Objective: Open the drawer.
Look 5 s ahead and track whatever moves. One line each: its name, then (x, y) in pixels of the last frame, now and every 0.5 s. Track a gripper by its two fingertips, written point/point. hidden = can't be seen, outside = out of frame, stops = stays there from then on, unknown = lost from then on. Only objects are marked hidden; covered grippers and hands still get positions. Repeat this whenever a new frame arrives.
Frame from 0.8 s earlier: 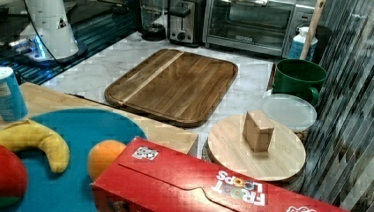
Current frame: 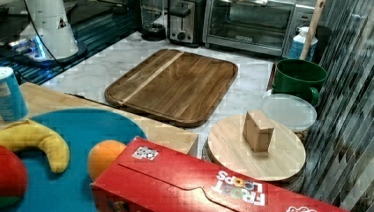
wooden drawer with black handle: (93, 141) (93, 141) (93, 141) (93, 141) (93, 141) (93, 141) (93, 141) (94, 140) (98, 136) (102, 132) (106, 128)
black robot gripper: outside outside (156, 41)/(178, 31) (142, 55)/(166, 46) (132, 74)/(157, 62) (128, 96)/(153, 82) (118, 110)/(145, 98) (111, 118)/(139, 109) (118, 110)/(145, 101) (125, 103)/(151, 94) (133, 95)/(157, 87)

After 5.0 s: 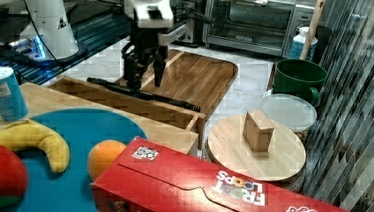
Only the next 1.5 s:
wooden drawer with black handle: (106, 128) (124, 112) (130, 106) (133, 104)
black robot gripper: (133, 95)/(157, 87) (153, 82)/(171, 74) (159, 78)/(176, 70) (161, 76)/(179, 69)

